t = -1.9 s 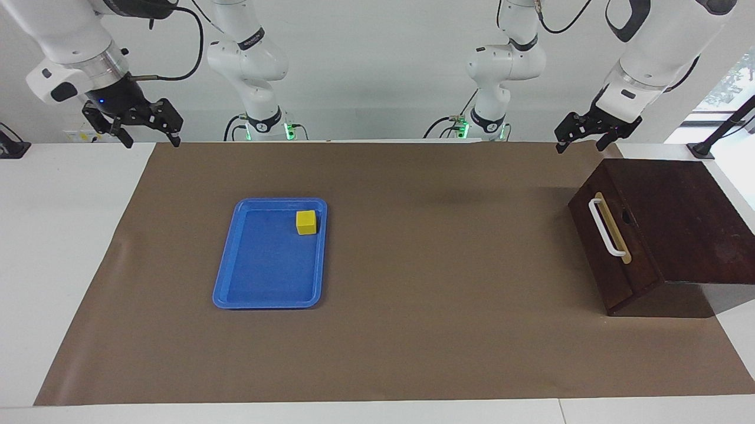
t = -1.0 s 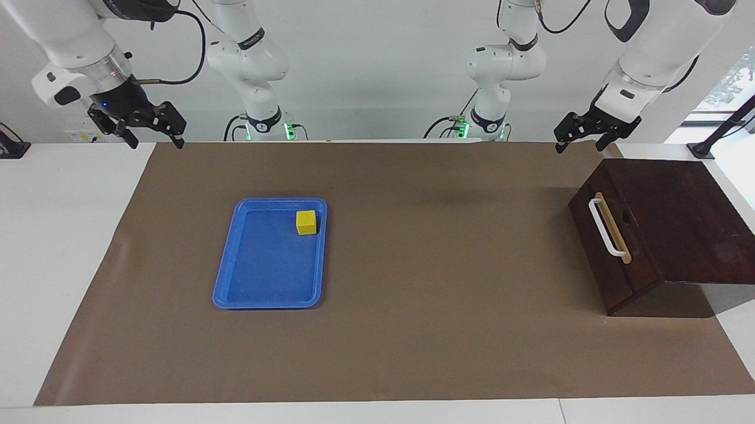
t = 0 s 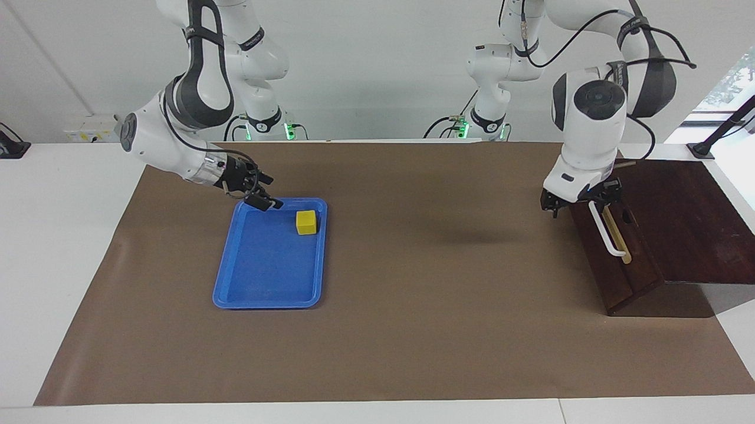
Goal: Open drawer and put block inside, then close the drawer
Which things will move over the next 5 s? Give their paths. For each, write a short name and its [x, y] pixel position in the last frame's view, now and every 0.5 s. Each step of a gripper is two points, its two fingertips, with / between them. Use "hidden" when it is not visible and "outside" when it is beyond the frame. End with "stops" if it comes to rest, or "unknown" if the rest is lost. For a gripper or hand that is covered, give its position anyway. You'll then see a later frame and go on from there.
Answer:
yellow block: [307, 221] [307, 221] [307, 221] [307, 221] [307, 221] [307, 221] [306, 222] [304, 224] [312, 207] [322, 200] [361, 193]
wooden drawer with white handle: [645, 228] [645, 228] [645, 228] [645, 228] [645, 228] [630, 228] [616, 228] [602, 228] stops
robot's left gripper: [558, 215]/[599, 210] [579, 240]/[620, 233] [580, 239]/[620, 234] [574, 238]/[612, 234] [568, 238]/[607, 234] [552, 238]/[590, 235] [533, 236]/[570, 234] [523, 233]/[560, 232] [523, 233]/[559, 232] [529, 218]/[569, 216] [507, 202]/[540, 188]
robot's right gripper: [275, 186]/[283, 209] [292, 205]/[296, 230] [296, 210]/[298, 236] [297, 209]/[300, 235] [300, 207]/[302, 233] [300, 208]/[303, 233] [303, 214]/[305, 229] [300, 216]/[301, 233] [313, 194]/[314, 213] [321, 187]/[323, 206] [349, 183]/[351, 202]

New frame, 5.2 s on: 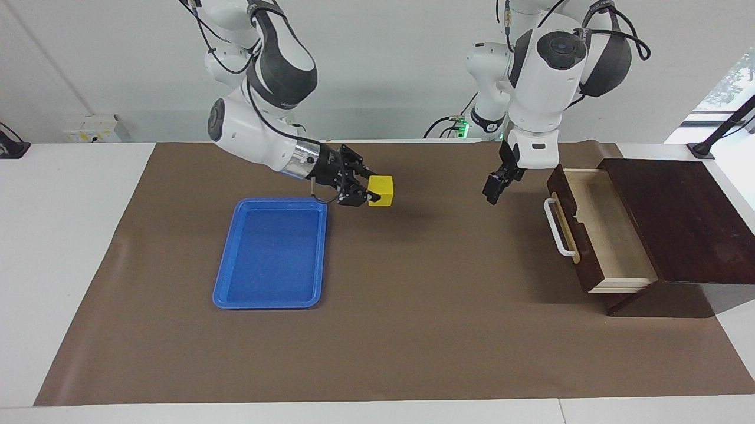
yellow block: [380, 191] [404, 182] [416, 179] stops
robot's left gripper: [498, 201]/[524, 182] [492, 204]/[490, 174] [483, 199]/[468, 170] [459, 195]/[448, 166] [441, 188]/[432, 159] [435, 188]/[426, 159] [423, 196]/[416, 167] [427, 195]/[420, 165] [428, 194]/[421, 165] [428, 191]/[424, 174] [429, 191]/[425, 173]
robot's right gripper: [373, 180]/[376, 198] [402, 171]/[405, 189] [412, 167]/[415, 185] stops

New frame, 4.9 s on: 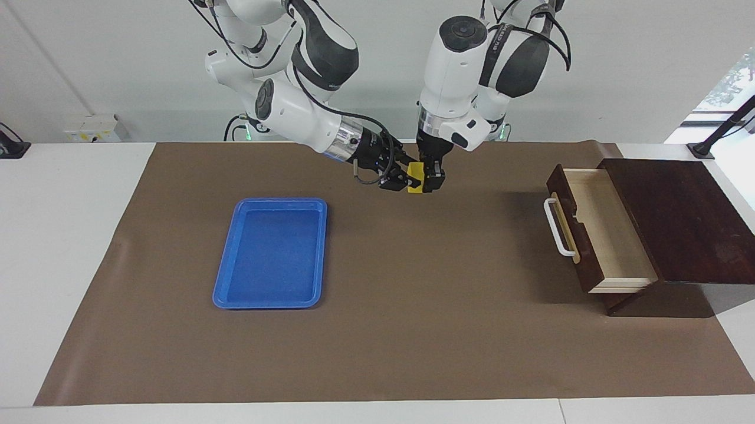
yellow block: [419, 178] [421, 178] [493, 179] [564, 185] [595, 203] [599, 217] [594, 220] stops
robot's left gripper: [428, 191]/[424, 173] [434, 192]/[430, 174] [495, 192]/[490, 173] [576, 196]/[571, 177] [612, 216]/[606, 197] [612, 229]/[605, 211] [599, 233]/[593, 216] [599, 233]/[592, 216] [614, 230]/[601, 201] [592, 217]/[580, 187] [558, 235]/[549, 205]
robot's right gripper: [416, 166]/[419, 184] [409, 160]/[410, 193] [327, 178]/[330, 210] [241, 173]/[267, 188] [184, 158]/[226, 158] [165, 130]/[209, 128] [161, 136]/[205, 136] [160, 148]/[204, 148] stops

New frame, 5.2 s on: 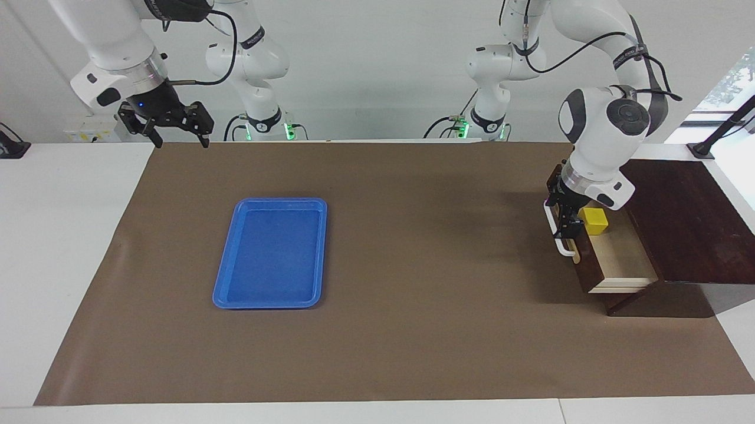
wooden drawer with white handle: [600, 228] [614, 228] [633, 228] [645, 228] stops
robot's left gripper: [558, 236]/[550, 207] [580, 236]/[571, 207] [613, 233]/[601, 204] [625, 232]/[612, 203] [631, 215]/[620, 186] [621, 194]/[632, 171] [606, 185]/[632, 172] [584, 179]/[615, 169] [576, 159]/[611, 154] [566, 157]/[602, 154] [566, 154]/[602, 151]

